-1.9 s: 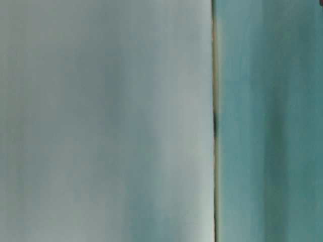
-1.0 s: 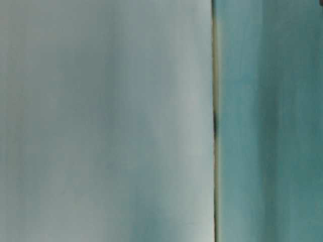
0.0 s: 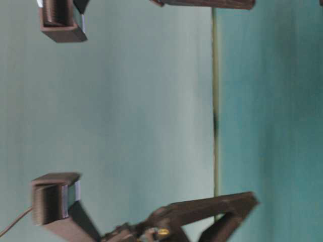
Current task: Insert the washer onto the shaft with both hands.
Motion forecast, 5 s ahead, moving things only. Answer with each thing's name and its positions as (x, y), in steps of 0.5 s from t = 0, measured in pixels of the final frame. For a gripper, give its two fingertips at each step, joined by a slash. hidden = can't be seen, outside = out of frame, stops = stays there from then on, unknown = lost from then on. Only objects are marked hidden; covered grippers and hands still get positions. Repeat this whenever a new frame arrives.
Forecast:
left gripper: (257, 201)/(252, 195) (269, 201)/(264, 195) (281, 204)/(272, 196) (314, 204)/(288, 194) (322, 201)/(307, 189) (322, 197)/(320, 186) (322, 193)/(322, 184) (322, 193)/(322, 184) (322, 193)/(322, 184) (322, 190)/(322, 184) (322, 185)/(322, 181)
right gripper: (254, 1)/(251, 5) (271, 3)/(267, 9) (284, 1)/(271, 10) (301, 0)/(279, 8) (316, 0)/(290, 9) (322, 0)/(305, 7) (322, 0)/(312, 9) (322, 0)/(315, 9) (322, 0)/(317, 7) (322, 0)/(319, 7) (322, 0)/(322, 4)

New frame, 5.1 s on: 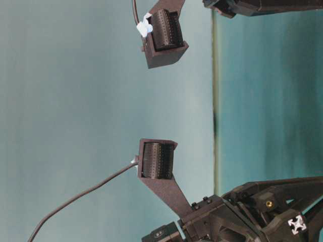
threaded steel shaft: hidden hidden hidden hidden (308, 46) (284, 50) (276, 54) (271, 60) (275, 65) (271, 69) (270, 70)
silver metal washer: hidden hidden hidden hidden (296, 179) (257, 169) (236, 157) (233, 148) (233, 131) (240, 116) (248, 109)
left gripper: (322, 184)/(322, 180) (322, 184)/(322, 180) (322, 188)/(322, 184) (322, 194)/(322, 189) (305, 178)/(296, 172) (264, 165)/(257, 162) (240, 153)/(234, 150) (237, 143)/(231, 141) (235, 125)/(231, 123) (242, 109)/(239, 108) (250, 101)/(246, 101)
right gripper: (322, 0)/(322, 4) (322, 0)/(322, 4) (322, 4)/(322, 6) (322, 9)/(322, 10) (322, 28)/(318, 29) (306, 32)/(298, 36) (299, 36)/(291, 40) (295, 44)/(286, 47) (298, 51)/(289, 54) (295, 55)/(287, 58) (296, 56)/(288, 60)

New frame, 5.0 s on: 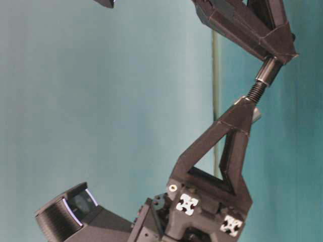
threaded steel shaft: (271, 70) (270, 75) (266, 77) (265, 78) (267, 77) (269, 76) (268, 77) (266, 77) (267, 78) (269, 78) (271, 78)
silver metal washer: (247, 109) (253, 100) (256, 97) (259, 90) (267, 76) (269, 75) (268, 75) (266, 75) (266, 75) (268, 75) (271, 76)
left gripper: (249, 101)/(246, 101) (256, 91)/(252, 92) (257, 87)/(255, 89) (259, 80)/(258, 83) (268, 65)/(267, 69) (272, 64)/(269, 68) (278, 68)/(272, 73) (288, 76)/(275, 82) (274, 107)/(260, 112) (241, 156)/(232, 159) (209, 205)/(203, 206)
right gripper: (296, 56)/(288, 59) (295, 62)/(286, 64) (291, 65)/(282, 67) (290, 66)/(281, 69) (293, 65)/(283, 68) (294, 64)/(285, 67) (294, 65)/(285, 67) (292, 66)/(283, 68) (292, 66)/(283, 68) (294, 65)/(285, 68) (295, 65)/(286, 67)

